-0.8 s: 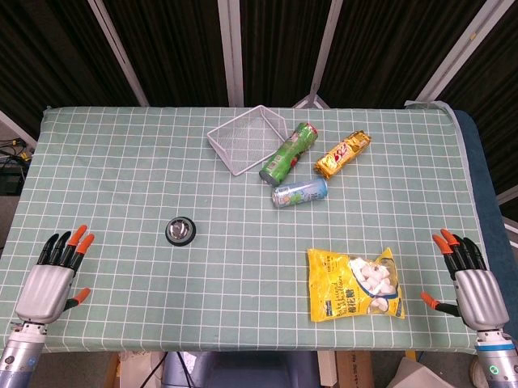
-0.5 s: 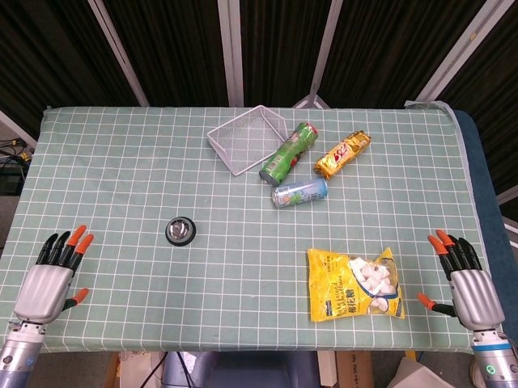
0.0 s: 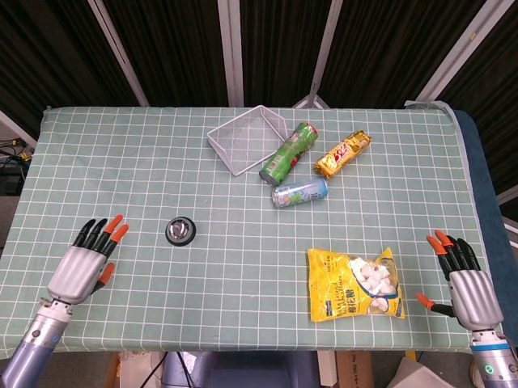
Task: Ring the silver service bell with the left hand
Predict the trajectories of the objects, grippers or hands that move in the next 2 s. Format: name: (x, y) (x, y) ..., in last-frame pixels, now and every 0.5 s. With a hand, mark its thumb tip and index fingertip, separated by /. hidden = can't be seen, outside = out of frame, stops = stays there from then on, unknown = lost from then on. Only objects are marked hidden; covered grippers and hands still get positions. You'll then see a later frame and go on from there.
left robot hand: (113, 264)/(127, 226) (157, 251)/(176, 218) (163, 252)/(183, 219) (160, 252)/(180, 219) (153, 251)/(171, 210)

